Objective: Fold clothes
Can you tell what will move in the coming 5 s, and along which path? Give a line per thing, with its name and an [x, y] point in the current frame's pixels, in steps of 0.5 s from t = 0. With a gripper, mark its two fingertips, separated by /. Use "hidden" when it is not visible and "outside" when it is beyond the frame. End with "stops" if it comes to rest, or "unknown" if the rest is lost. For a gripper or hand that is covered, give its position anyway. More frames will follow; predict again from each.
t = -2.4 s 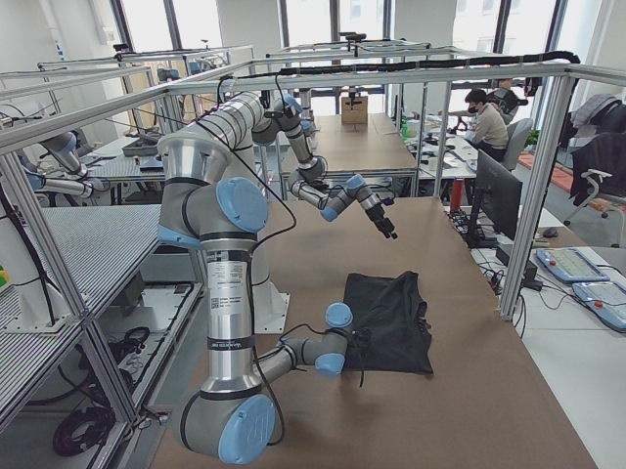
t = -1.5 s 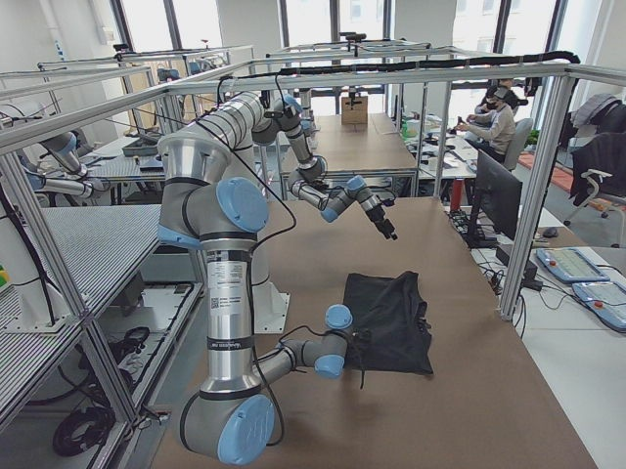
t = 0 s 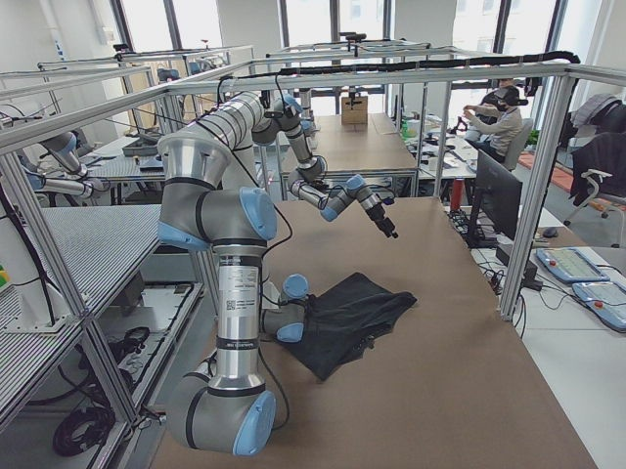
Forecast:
black garment: [345, 321] [345, 321] [345, 321] [345, 321] [345, 321] [346, 321] [346, 320] [347, 320] [363, 317] [380, 315] [382, 317]
left gripper: [312, 339]/[313, 337] [336, 343]/[338, 339] [357, 347]/[361, 341] [358, 346]/[362, 341] [359, 346]/[363, 340] [359, 346]/[363, 340] [359, 346]/[363, 341] [359, 347]/[363, 341] [359, 347]/[363, 341] [359, 347]/[363, 341] [360, 340]/[364, 335]
right gripper: [388, 237]/[397, 236] [374, 247]/[382, 247] [361, 257]/[368, 258] [357, 264]/[363, 263] [353, 271]/[358, 269] [352, 273]/[356, 271] [352, 271]/[356, 269] [353, 268]/[356, 267] [377, 270]/[380, 269] [403, 274]/[406, 272] [406, 267]/[409, 266]

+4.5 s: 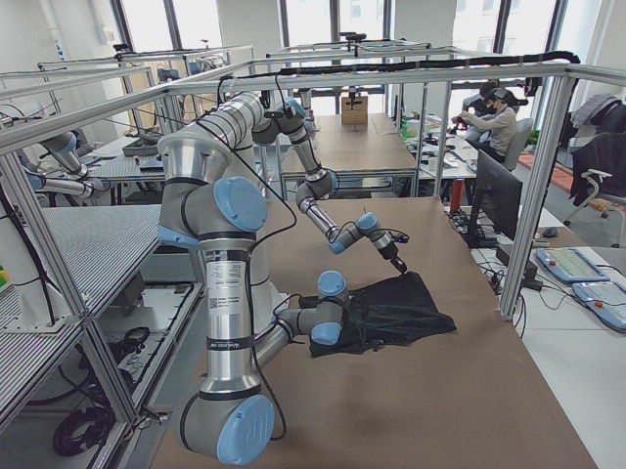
left gripper: [359, 347]/[363, 341] [360, 340]/[364, 335] [360, 333]/[364, 329] [362, 328]/[366, 325] [367, 329]/[371, 326] [373, 330]/[376, 328] [379, 333]/[382, 331] [400, 356]/[403, 353] [417, 372]/[421, 369] [420, 357]/[424, 355] [423, 343]/[426, 341]
right gripper: [403, 274]/[406, 272] [406, 267]/[409, 266] [408, 261]/[411, 260] [411, 256]/[413, 255] [409, 254]/[412, 253] [407, 253]/[410, 252] stops

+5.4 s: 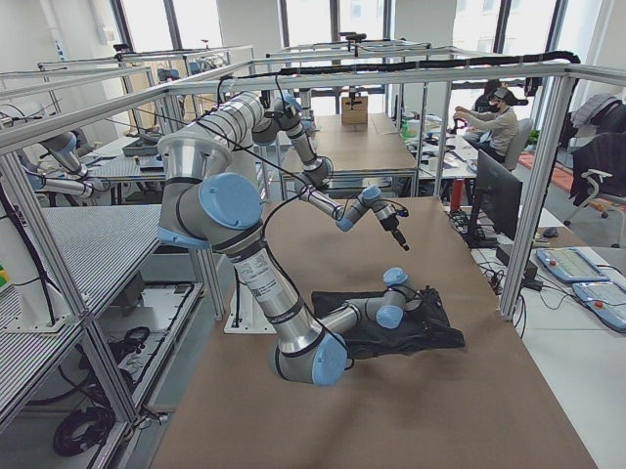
left gripper: [425, 330]/[428, 328] [427, 336]/[430, 334] [443, 357]/[447, 354] [452, 371]/[456, 368] [424, 350]/[428, 347] [411, 347]/[415, 345] [413, 362]/[417, 360] [417, 364]/[421, 362] [411, 360]/[415, 358] [391, 351]/[396, 349] [379, 347]/[383, 345]

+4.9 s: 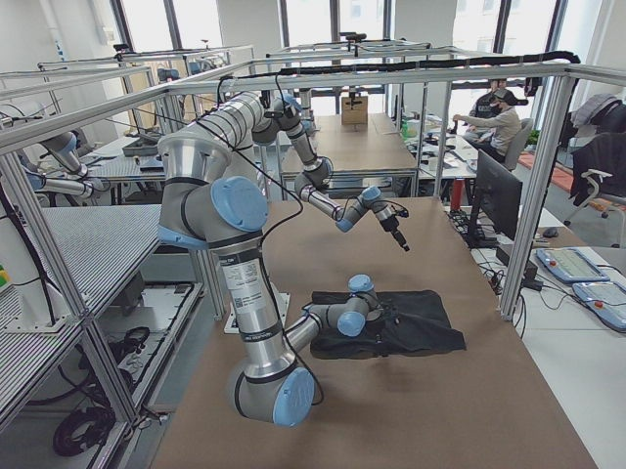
left gripper: [378, 344]/[381, 342] [383, 355]/[387, 353] [389, 367]/[393, 365] [367, 347]/[371, 345] [358, 354]/[362, 352] [351, 364]/[355, 362] [348, 359]/[353, 357] [350, 343]/[355, 339] [351, 338]/[356, 334] [350, 351]/[355, 346] [344, 357]/[349, 352]

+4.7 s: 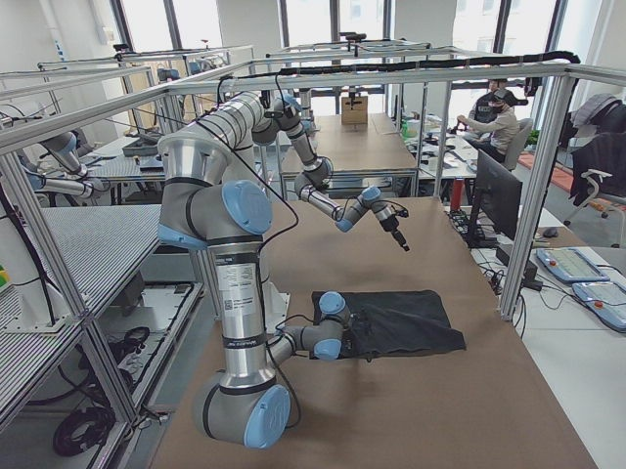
left gripper: [350, 357]/[355, 352] [339, 358]/[343, 353] [327, 359]/[331, 353] [319, 359]/[322, 354] [316, 357]/[319, 354] [316, 351]/[318, 349] [319, 341]/[321, 339] [320, 339]/[322, 337] stops
right gripper: [406, 251]/[409, 249] [406, 251]/[409, 249] [406, 251]/[410, 249] [406, 251]/[410, 249] [406, 251]/[410, 249] [406, 251]/[410, 249] [406, 252]/[409, 250] [403, 250]/[408, 249] [382, 255]/[390, 254] [356, 264]/[365, 262] [341, 272]/[350, 271]

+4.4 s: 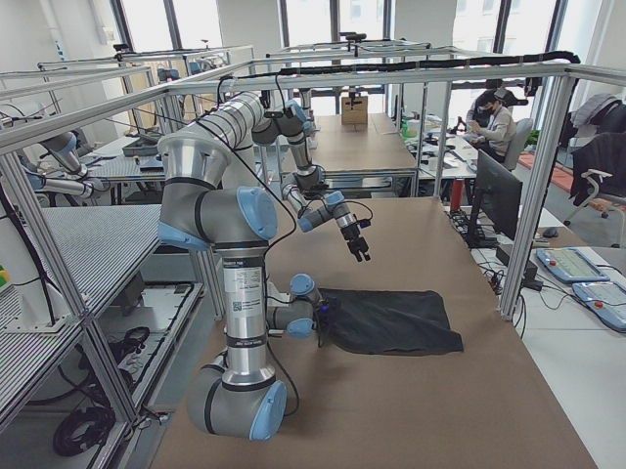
black garment: [385, 321] [385, 321] [385, 321] [385, 321] [385, 321] [383, 321] [374, 321] [366, 320] [364, 319] [370, 320] [375, 321]
left gripper: [323, 336]/[325, 334] [322, 335]/[324, 333] [322, 334]/[324, 332] [322, 333]/[324, 331] [322, 333]/[324, 331] [321, 331]/[323, 329] [316, 322]/[318, 320] [312, 314]/[314, 312] [316, 309]/[318, 307] [328, 304]/[330, 302] [341, 301]/[343, 299]
right gripper: [359, 262]/[369, 260] [344, 270]/[354, 269] [330, 279]/[338, 278] [315, 288]/[323, 287] [315, 290]/[320, 289] [315, 288]/[318, 287] [313, 274]/[316, 273] [312, 261]/[315, 260] [312, 253]/[315, 252] [326, 251]/[329, 249] [342, 250]/[345, 249]

